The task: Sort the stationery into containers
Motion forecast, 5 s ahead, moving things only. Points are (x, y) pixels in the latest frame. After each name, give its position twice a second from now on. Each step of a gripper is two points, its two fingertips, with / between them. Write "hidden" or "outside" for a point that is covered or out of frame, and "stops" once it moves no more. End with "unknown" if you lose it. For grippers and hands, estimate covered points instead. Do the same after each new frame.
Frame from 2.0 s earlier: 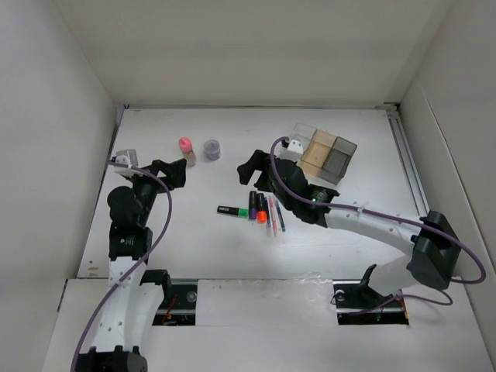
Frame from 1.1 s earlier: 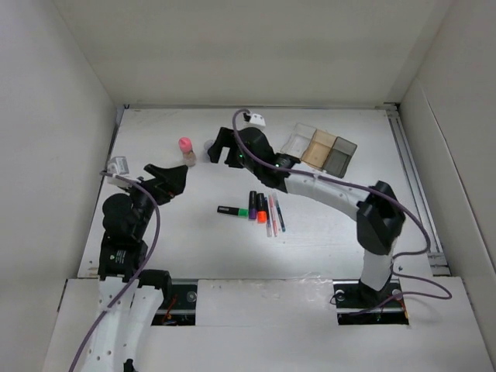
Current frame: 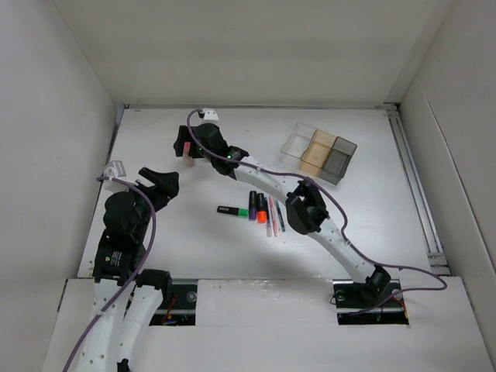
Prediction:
pink-capped bottle: (188, 151) (188, 151) (188, 151) (190, 152) (211, 144) (273, 103) (324, 114) (321, 128) (320, 140) stops
left gripper: (179, 173)/(177, 176) (178, 172)/(177, 175) (178, 173)/(176, 177) (177, 174)/(175, 177) (182, 174)/(181, 177) (203, 176)/(201, 179) (213, 173)/(212, 176) (220, 169)/(219, 172) (224, 166)/(223, 169) (212, 169)/(212, 171) (199, 172)/(200, 174)
right gripper: (178, 156)/(195, 157) (179, 152)/(192, 154) (182, 154)/(194, 156) (187, 154)/(197, 157) (209, 144)/(219, 149) (274, 97)/(280, 110) (319, 109)/(326, 121) (316, 125)/(325, 135) (308, 138)/(318, 147) (271, 142)/(284, 148) (235, 145)/(249, 150)

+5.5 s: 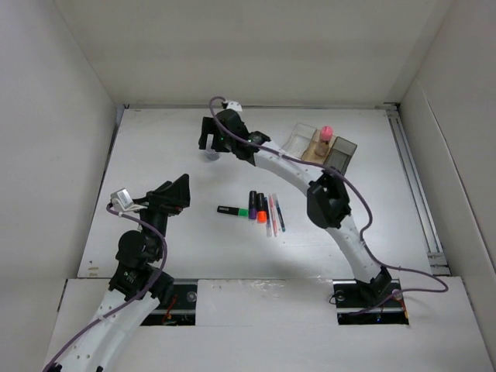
left gripper: (188, 174)/(189, 177) (187, 175)/(189, 177) (187, 175)/(188, 177) (188, 175)/(190, 177) (191, 175)/(192, 177) (191, 175)/(193, 177) (191, 175)/(192, 177) (193, 175)/(195, 178) (212, 177)/(213, 180) (220, 179)/(220, 182) (223, 179)/(224, 182)
right gripper: (201, 148)/(218, 151) (200, 152)/(216, 155) (206, 153)/(220, 156) (222, 159)/(234, 162) (229, 153)/(243, 157) (210, 149)/(226, 151) (207, 162)/(221, 163) (221, 164)/(235, 168) (298, 143)/(310, 153) (309, 146)/(321, 156) (308, 148)/(320, 158)

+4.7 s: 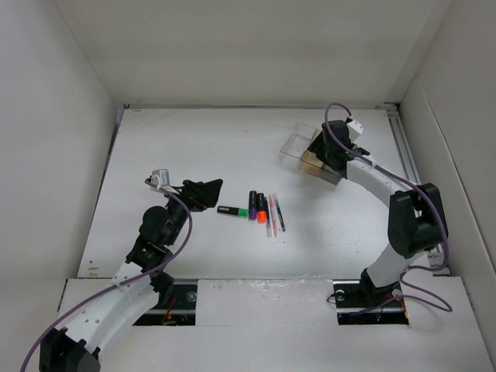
green highlighter: (233, 211) (233, 211) (233, 211) (233, 211) (233, 211) (233, 211) (233, 211) hidden (250, 173) (287, 132) (294, 141)
left gripper: (222, 179)/(222, 182) (223, 179)/(223, 182) (222, 179)/(222, 182) (221, 179)/(222, 182) (214, 177)/(215, 180) (196, 175)/(198, 178) (196, 175)/(198, 177) (198, 175)/(200, 177) (214, 177)/(215, 179) (237, 179)/(236, 182) (238, 179)/(237, 182)
right gripper: (308, 149)/(321, 158) (307, 149)/(319, 159) (305, 149)/(319, 160) (302, 148)/(317, 161) (280, 172)/(295, 179) (234, 227)/(249, 223) (227, 223)/(239, 219) (231, 215)/(239, 212) (248, 178)/(256, 177) (282, 137)/(291, 139) (289, 141)/(300, 146)

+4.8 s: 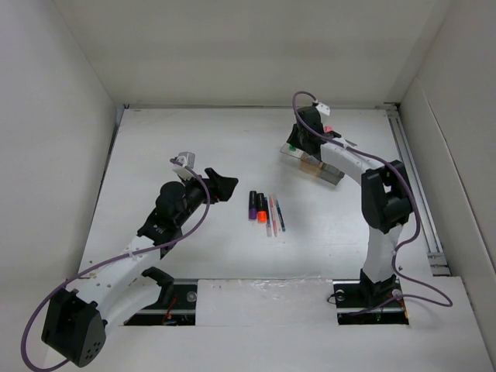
green highlighter: (295, 137) (292, 148) hidden (291, 153) stops
purple highlighter: (253, 205) (253, 205) (253, 205) (253, 205) (253, 205) hidden (293, 139) (297, 133) (302, 139) (300, 150) (300, 150)
left gripper: (238, 179)/(237, 182) (238, 178)/(237, 182) (238, 177)/(237, 181) (234, 175)/(234, 179) (227, 178)/(227, 181) (223, 183)/(223, 186) stops
right gripper: (289, 141)/(298, 144) (289, 141)/(302, 148) (268, 173)/(282, 178) (244, 209)/(259, 212) (243, 213)/(257, 216) (252, 201)/(262, 204) (285, 143)/(296, 147) (289, 137)/(300, 140) (294, 142)/(305, 145) (289, 150)/(304, 152) (267, 196)/(279, 200)

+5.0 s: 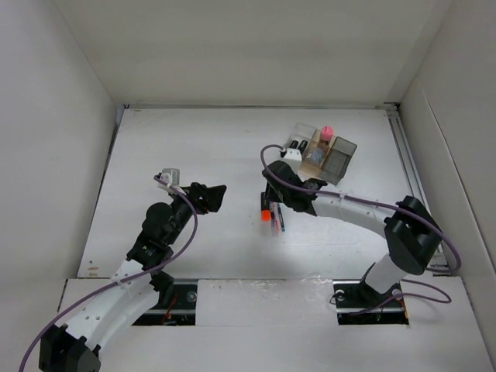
orange highlighter: (265, 206) (265, 206) hidden hidden (293, 130) (298, 141) (295, 150) stops
blue pen: (280, 213) (280, 213) (280, 213) (280, 213) (280, 213) (280, 213) (280, 213) (280, 213) (280, 213) (281, 211) (291, 199)
right gripper: (266, 198)/(278, 202) (256, 216)/(270, 219) (255, 217)/(266, 219) (253, 196)/(263, 200) (287, 132)/(296, 138) (294, 140)/(303, 148) (291, 143)/(304, 157) (279, 188)/(291, 195) (277, 210)/(287, 214) (278, 217)/(283, 219) (287, 208)/(291, 209)

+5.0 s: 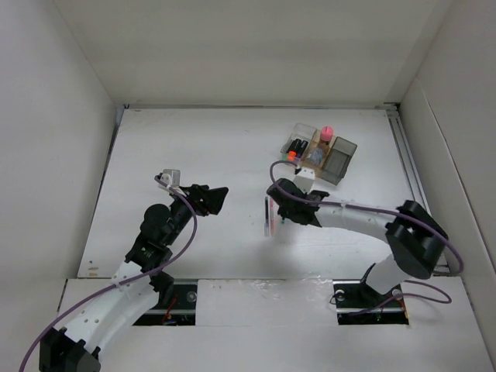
blue pen: (284, 205) (348, 147) (350, 150) (345, 146) (346, 143) (338, 163) hidden (338, 164) stops
red pen: (272, 215) (270, 215) (270, 215) (270, 215) (270, 215) (270, 215) (270, 215) (270, 215) (271, 215) (275, 211) (287, 193)
right gripper: (281, 213)/(285, 215) (342, 157)/(345, 160) (343, 157)/(346, 160) (340, 152)/(343, 155) (341, 148)/(344, 151) (339, 148)/(346, 159) (299, 173)/(310, 182) (275, 209)/(284, 213) (269, 217)/(277, 220) (272, 215)/(277, 216) (283, 197)/(288, 201)

